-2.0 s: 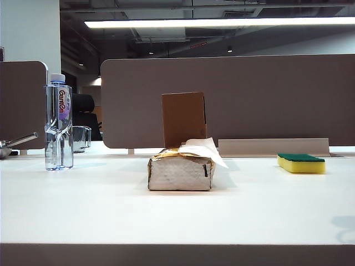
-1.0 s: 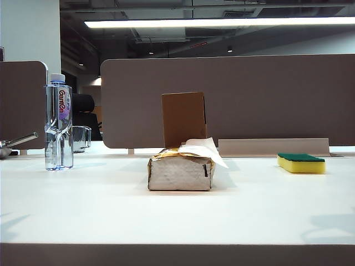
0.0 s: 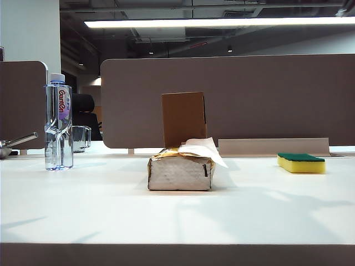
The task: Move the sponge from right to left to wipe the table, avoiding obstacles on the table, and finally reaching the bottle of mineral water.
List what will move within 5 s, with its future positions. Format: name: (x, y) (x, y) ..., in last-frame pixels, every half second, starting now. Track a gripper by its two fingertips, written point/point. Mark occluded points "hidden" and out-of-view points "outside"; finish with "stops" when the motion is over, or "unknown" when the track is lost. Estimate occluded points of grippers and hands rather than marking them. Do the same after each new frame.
right gripper: (337, 16)/(354, 33) (330, 49)/(354, 67) (326, 93)/(354, 111) (323, 110)/(351, 123) (316, 132)/(342, 143) (304, 143)/(329, 153) (300, 155)/(324, 163) (298, 159)/(316, 165) (303, 160)/(311, 163) (306, 161)/(312, 164) (311, 163)/(317, 166)

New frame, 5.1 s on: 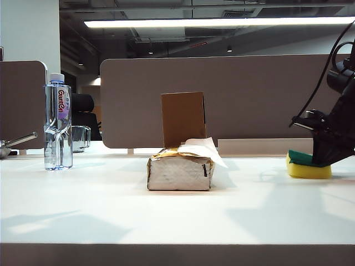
yellow and green sponge: (309, 165) (323, 171) (337, 177) (349, 185) (353, 194) (354, 201) (348, 205) (317, 204) (276, 203) (243, 204) (211, 202)
right gripper: (313, 163)/(319, 166) (328, 168)/(334, 171) (344, 173)/(350, 176) (354, 180)/(354, 183) (354, 189)/(354, 192) (354, 198)/(354, 201) (354, 200)/(354, 204) (325, 200)/(334, 203) (279, 199)/(289, 203) (248, 199)/(258, 203) (217, 197)/(227, 202)

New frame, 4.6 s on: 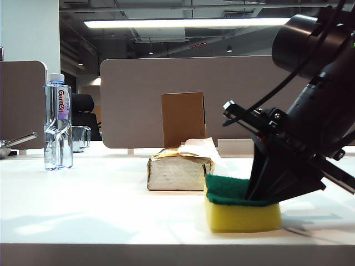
yellow and green sponge: (242, 204) (201, 201) (181, 201) (176, 202) (182, 200) (190, 199) (192, 200) stops
right gripper: (246, 199)/(257, 204) (207, 197)/(217, 201) (183, 195)/(203, 203) (171, 193)/(204, 205) (171, 185)/(211, 201) (173, 174)/(217, 196) (186, 140)/(230, 162) (223, 85)/(260, 101) (296, 51)/(331, 72) outside outside

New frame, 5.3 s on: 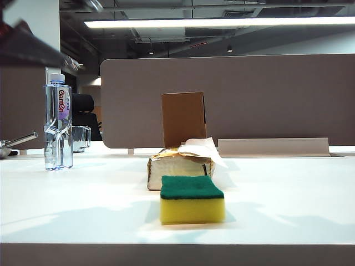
left gripper: (101, 10)/(81, 68) (137, 75)/(104, 129) (155, 96)/(118, 147) (173, 128)/(129, 171) (188, 143)/(141, 181) (195, 162)/(145, 198) (205, 164)/(155, 198) (205, 172)/(161, 206) (192, 189)/(169, 206) (182, 192)/(169, 201) (177, 194)/(169, 199)

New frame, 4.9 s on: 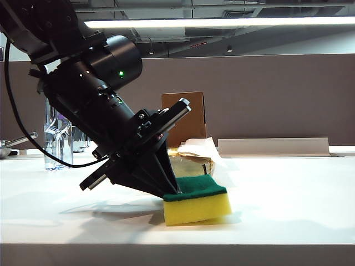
yellow and green sponge: (196, 200) (179, 201) (146, 200) (132, 199) (93, 198) (48, 198) (25, 197) (4, 193) (7, 188) (18, 181) (23, 178)
left gripper: (179, 193)/(170, 199) (166, 195)/(156, 201) (135, 193)/(125, 201) (122, 191)/(111, 200) (84, 189)/(74, 197) (42, 188)/(31, 195) (15, 185)/(5, 193) (1, 185)/(0, 191) (3, 182)/(0, 187) (12, 178)/(3, 182) (17, 174)/(9, 178)

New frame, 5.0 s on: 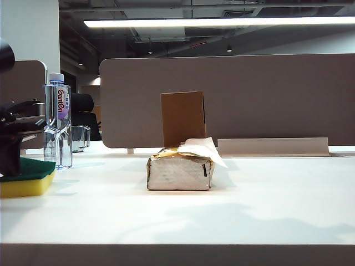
yellow and green sponge: (22, 178) (38, 177) (49, 173) (47, 171) (48, 171) (53, 171) stops
left gripper: (17, 175)/(8, 178) (33, 170)/(24, 175) (43, 166)/(34, 171) (41, 165)/(31, 170) (43, 165)/(27, 170) (48, 163)/(21, 165) (53, 130)/(25, 134) (57, 82)/(29, 89) (49, 44)/(21, 52) outside outside

